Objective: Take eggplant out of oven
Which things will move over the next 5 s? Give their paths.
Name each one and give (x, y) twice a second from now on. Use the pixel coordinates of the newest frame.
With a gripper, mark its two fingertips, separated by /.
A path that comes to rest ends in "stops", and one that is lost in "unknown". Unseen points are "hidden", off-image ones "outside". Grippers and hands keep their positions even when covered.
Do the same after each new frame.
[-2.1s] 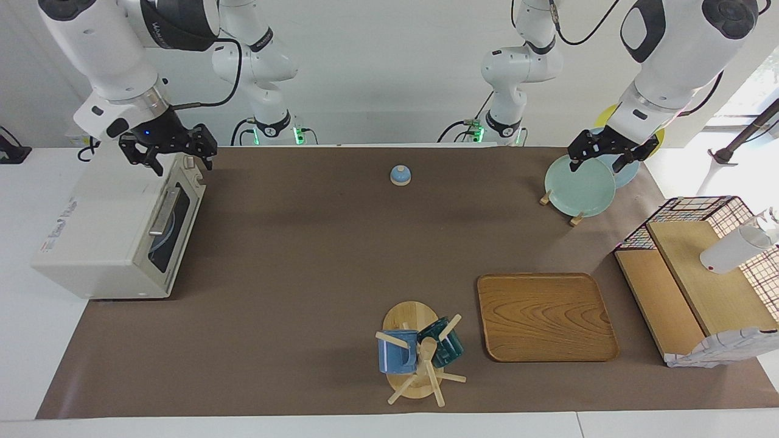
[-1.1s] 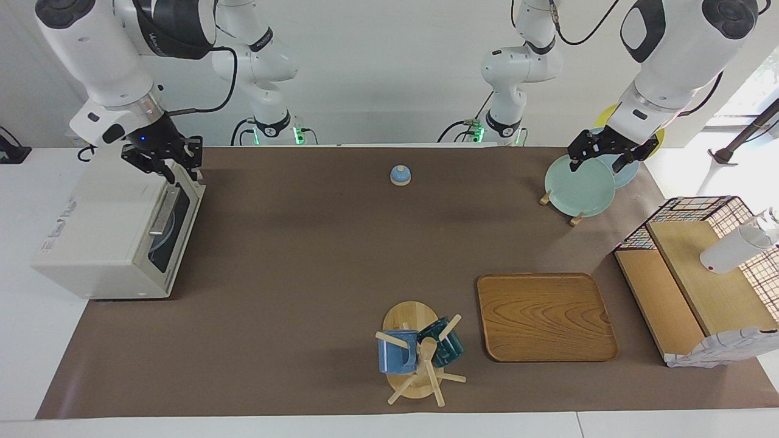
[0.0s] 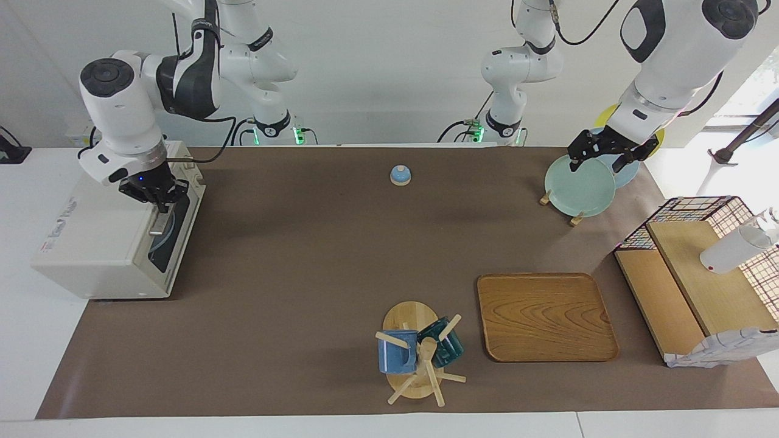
oven door: (174, 226) (174, 226) (183, 231) (202, 241) (210, 244) stops
light blue plate: (158, 227) (158, 227) (158, 227) (161, 227) (168, 228) (174, 230) (174, 230) (174, 230) (174, 230) (176, 230) (221, 234)
dark purple eggplant: hidden hidden hidden (144, 233) (154, 234) (164, 234) (164, 234) (164, 234) (164, 234) (165, 234) (208, 237)
robot's right gripper: (165, 211)/(165, 211) (175, 215)/(175, 215) (199, 222)/(199, 222) (238, 243)/(238, 243) (244, 247)/(244, 247) (250, 248)/(250, 248) (231, 233)/(241, 233) (209, 231)/(229, 229) (209, 231)/(228, 229) (214, 229)/(215, 229) (293, 216)/(294, 216)

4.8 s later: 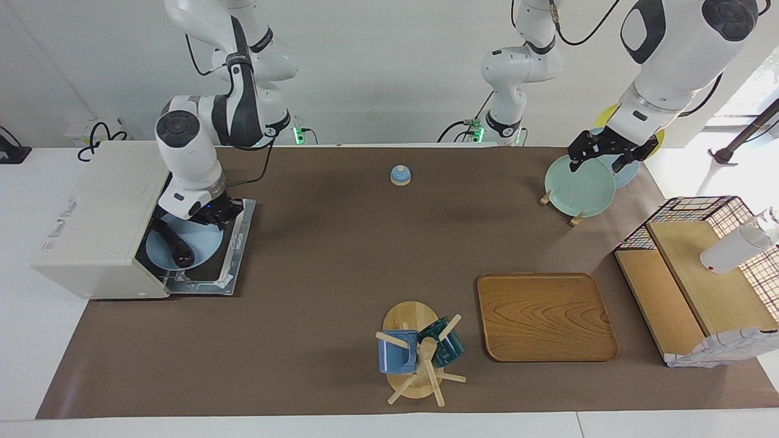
oven door: (213, 246) (213, 246) (213, 246) (213, 246) (213, 246) (213, 246) (213, 246) (213, 246) (208, 243) (190, 234) (174, 226)
light blue plate: (185, 240) (285, 223) (398, 238) (412, 246) stops
dark purple eggplant: (172, 242) (273, 228) (386, 241) (405, 245) (414, 248) (403, 244) stops
robot's left gripper: (575, 168)/(615, 168) (575, 168)/(615, 168) (575, 169)/(614, 169) (575, 170)/(615, 170) (573, 173)/(613, 173) (515, 190)/(553, 189) (436, 206)/(472, 210) (397, 230)/(429, 235) (390, 236)/(421, 242) (391, 236)/(419, 241) (398, 240)/(412, 243)
robot's right gripper: (251, 223)/(252, 223) (368, 211)/(369, 211) (430, 231)/(430, 231) (440, 239)/(448, 238) (379, 235)/(381, 235) (276, 239)/(277, 239) (254, 246)/(255, 246) (248, 246)/(248, 246) (238, 235)/(238, 235) (189, 218)/(189, 218) (169, 206)/(169, 206)

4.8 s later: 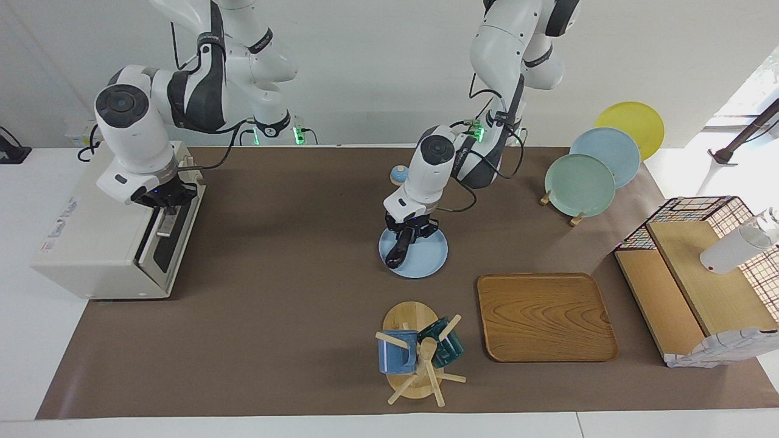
dark purple eggplant: (400, 243) (405, 247) (438, 258) (486, 271) (552, 305) (549, 314) stops
robot's left gripper: (396, 239)/(414, 243) (401, 241)/(411, 243) (428, 249)/(439, 250) (506, 268)/(517, 267) (542, 291)/(553, 291) (540, 304)/(550, 303) (538, 305)/(550, 305) (559, 275)/(594, 274) (587, 205)/(624, 202) (584, 154)/(622, 151) (568, 155)/(606, 153)
robot's right gripper: (173, 212)/(173, 212) (164, 188)/(165, 188) (171, 172)/(187, 170) (176, 181)/(219, 173) (177, 178)/(221, 173) (181, 173)/(224, 168) (177, 172)/(220, 168) (167, 170)/(211, 167) stops

